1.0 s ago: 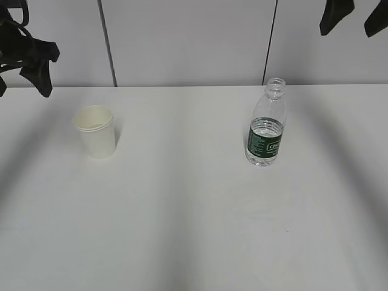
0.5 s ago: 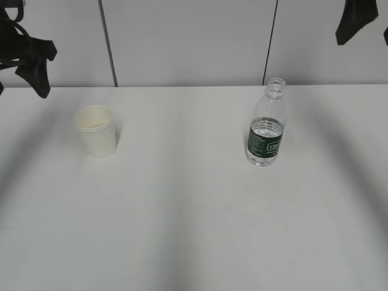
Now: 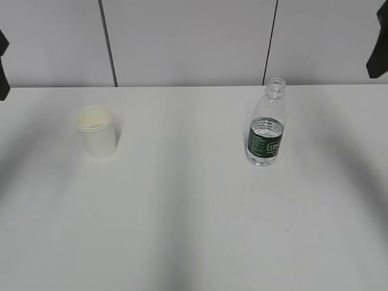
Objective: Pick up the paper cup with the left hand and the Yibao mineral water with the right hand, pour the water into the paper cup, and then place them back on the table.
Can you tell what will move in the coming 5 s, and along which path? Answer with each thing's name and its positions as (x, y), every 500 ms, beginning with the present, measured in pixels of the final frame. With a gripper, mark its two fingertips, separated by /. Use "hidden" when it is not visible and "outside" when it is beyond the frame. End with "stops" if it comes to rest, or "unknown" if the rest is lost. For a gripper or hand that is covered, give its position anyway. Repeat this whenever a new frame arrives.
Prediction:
robot's right gripper: (374, 68)/outside outside outside outside outside outside outside outside outside outside outside

